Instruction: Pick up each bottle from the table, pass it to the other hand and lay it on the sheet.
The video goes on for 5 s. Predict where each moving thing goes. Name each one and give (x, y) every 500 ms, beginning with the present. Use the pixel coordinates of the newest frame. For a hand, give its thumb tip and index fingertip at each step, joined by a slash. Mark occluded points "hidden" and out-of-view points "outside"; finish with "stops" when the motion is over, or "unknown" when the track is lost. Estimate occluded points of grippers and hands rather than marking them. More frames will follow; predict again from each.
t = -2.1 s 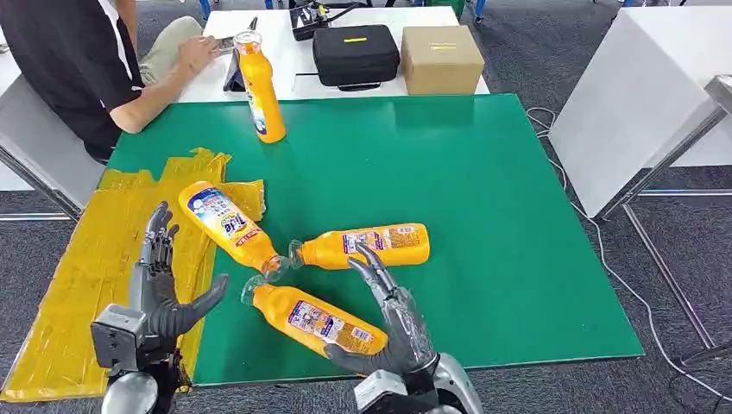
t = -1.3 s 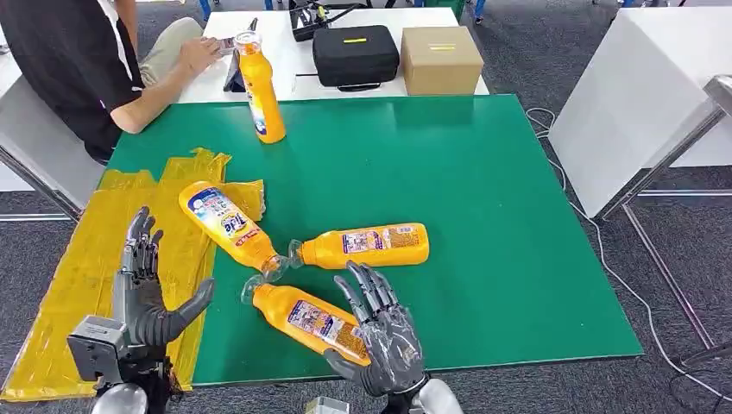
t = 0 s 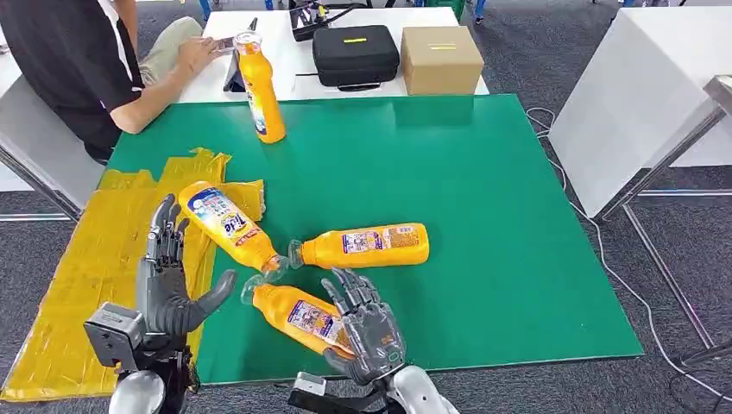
orange detergent bottle: (228, 226) (228, 226) (230, 229) (230, 228) (230, 228) (178, 157) (188, 98) (213, 78) stops
orange detergent bottle: (318, 324) (318, 321) (318, 319) (320, 310) (321, 309) (322, 306) (325, 300) (328, 295) (329, 286) (331, 273) (333, 260)
left robot hand: (233, 272)/(172, 196) (249, 275)/(184, 191) (253, 277)/(186, 189) (252, 277)/(186, 191) (254, 278)/(189, 192) (254, 279)/(190, 193) (253, 280)/(190, 194) (251, 280)/(189, 194) (249, 278)/(188, 194) (247, 276)/(188, 194) (244, 273)/(188, 193)
right robot hand: (326, 352)/(324, 280) (324, 350)/(322, 279) (326, 350)/(321, 281) (342, 348)/(340, 280) (352, 343)/(352, 274) (356, 339)/(357, 272) (360, 331)/(362, 274) (362, 326)/(364, 274) (363, 320)/(368, 268) (365, 312)/(375, 259) (366, 305)/(382, 250)
person's right hand: (212, 39)/(221, 43) (213, 40)/(222, 45) (213, 40)/(222, 46) (209, 37)/(220, 41) (201, 122)/(214, 135) (154, 100)/(164, 114) (178, 98)/(195, 113) (191, 89)/(209, 94) (183, 73)/(198, 73) (187, 63)/(201, 65) (191, 53)/(205, 57)

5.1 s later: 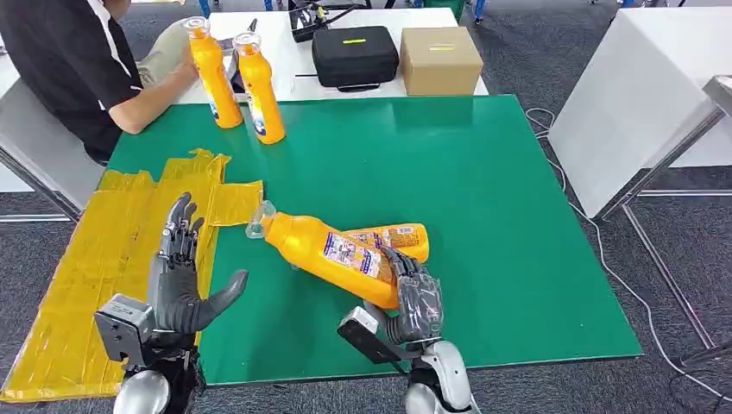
orange detergent bottle: (333, 257) (331, 251) (329, 245) (312, 231) (302, 227) (315, 215) (334, 201) (338, 195) (314, 202) (286, 213) (264, 221)
left robot hand: (244, 272)/(188, 193) (237, 266)/(195, 197) (230, 261)/(202, 202) (255, 245)/(226, 206) (262, 244)/(233, 207) (267, 246)/(241, 198) (273, 248)/(249, 187) (277, 249)/(255, 181) (274, 247)/(250, 184) (259, 234)/(230, 191) (240, 226)/(221, 183)
right robot hand: (366, 303)/(383, 248) (365, 297)/(383, 241) (365, 291)/(383, 234) (352, 278)/(372, 216) (344, 275)/(360, 212) (354, 264)/(372, 203) (369, 250)/(390, 193) (371, 245)/(393, 189) (352, 251)/(370, 195) (327, 262)/(340, 204) (309, 268)/(318, 209)

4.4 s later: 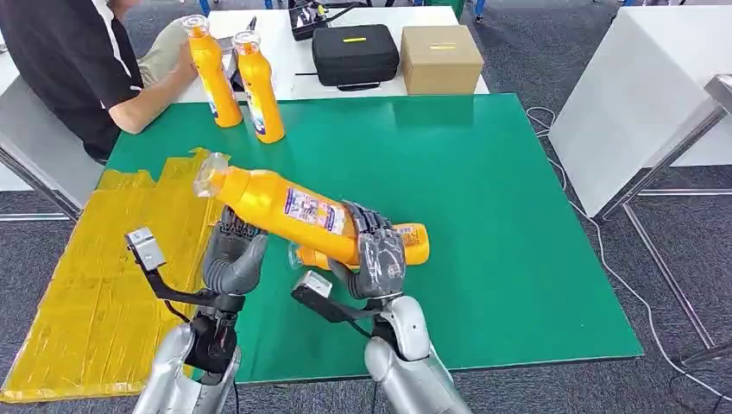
orange detergent bottle: (291, 212) (268, 220) (246, 228) (236, 231) (233, 230) (231, 230) (191, 225) (190, 234) (198, 249) (185, 274) (184, 270)
left robot hand: (263, 236)/(232, 192) (244, 228)/(223, 185) (224, 219)/(213, 177) (216, 216)/(208, 176) (215, 215)/(205, 178) (214, 214)/(203, 181) (210, 219)/(179, 184) (213, 263)/(220, 202) (232, 274)/(240, 221) (224, 293)/(234, 249) (222, 291)/(230, 244)
right robot hand: (331, 261)/(344, 202) (312, 267)/(322, 208) (294, 273)/(300, 214) (287, 277)/(296, 215) (288, 280)/(303, 214) (288, 283)/(311, 212) (355, 271)/(412, 203) (388, 284)/(427, 201) (376, 298)/(393, 206) (367, 291)/(381, 200) (360, 291)/(373, 202)

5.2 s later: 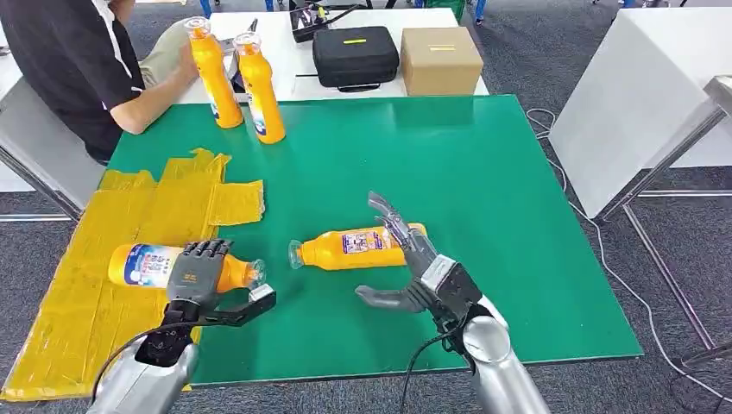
orange detergent bottle: (184, 268) (194, 255) (202, 245) (208, 242) (211, 238) (210, 239) (201, 223) (154, 144) (172, 102) (176, 96) (180, 95)
left robot hand: (221, 291)/(229, 241) (221, 285)/(227, 234) (222, 280)/(228, 227) (235, 279)/(239, 219) (264, 275)/(268, 207) (293, 297)/(284, 221) (312, 309)/(298, 231) (323, 309)/(310, 228) (330, 309)/(320, 228) (334, 309)/(325, 228) (341, 311)/(332, 228)
right robot hand: (357, 291)/(369, 202) (355, 291)/(368, 202) (354, 290)/(369, 202) (360, 287)/(378, 202) (371, 288)/(392, 208) (386, 274)/(412, 200) (404, 270)/(417, 200) (403, 286)/(409, 219) (404, 281)/(407, 216) (395, 281)/(397, 218) (373, 286)/(372, 226)
person's right hand: (189, 47)/(204, 50) (189, 48)/(204, 50) (189, 48)/(204, 50) (188, 48)/(203, 51) (183, 50)/(198, 53) (171, 78)/(181, 86) (180, 181)/(157, 203) (140, 119)/(144, 136) (160, 116)/(181, 133) (160, 113)/(170, 129) outside

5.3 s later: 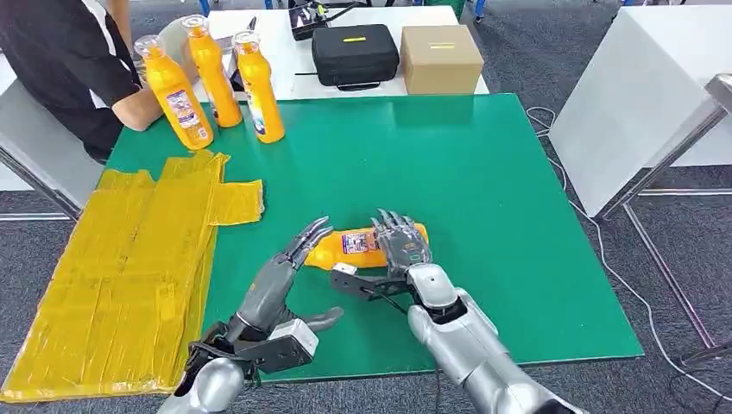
orange detergent bottle: (361, 247) (359, 246) (358, 242) (354, 240) (343, 218) (351, 197) (332, 206) (313, 214) (306, 217) (304, 219) (297, 226)
left robot hand: (342, 311)/(333, 228) (340, 310)/(330, 227) (337, 308)/(326, 226) (332, 307)/(321, 225) (324, 305)/(307, 224) (310, 292)/(284, 212) (307, 272)/(279, 209) (303, 252)/(273, 206) (307, 248)/(277, 206) (311, 247)/(281, 206) (311, 244)/(285, 196)
right robot hand: (372, 279)/(373, 220) (377, 271)/(379, 217) (381, 265)/(383, 216) (380, 263)/(383, 219) (378, 251)/(377, 204) (386, 242)/(392, 187) (372, 250)/(372, 193) (357, 258)/(352, 200) (351, 261)/(346, 203) (348, 262)/(344, 206) (336, 269)/(334, 216)

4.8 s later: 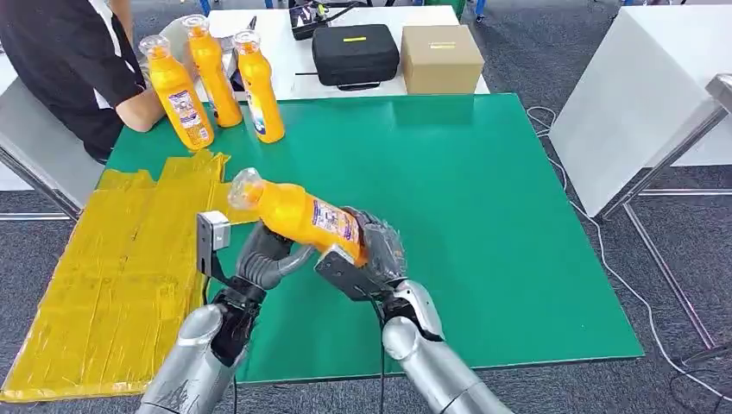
orange detergent bottle: (305, 220) (289, 234) (285, 235) (280, 238) (272, 238) (252, 240) (222, 244) (203, 251) (201, 261) (182, 261) (172, 261)
left robot hand: (313, 246)/(282, 206) (307, 243)/(288, 185) (304, 243)/(286, 189) (298, 242)/(285, 208) (289, 241)/(280, 209) (263, 237)/(254, 212) (241, 259)/(228, 218) (227, 277)/(219, 228) (226, 288)/(236, 244) (208, 284)/(212, 235) (197, 281)/(199, 231)
right robot hand: (347, 263)/(344, 208) (324, 275)/(323, 225) (320, 278)/(317, 227) (318, 281)/(315, 228) (319, 282)/(315, 228) (309, 292)/(326, 212) (327, 287)/(355, 207) (337, 284)/(369, 203) (334, 286)/(363, 202) (325, 297)/(347, 214) (320, 304)/(339, 221)

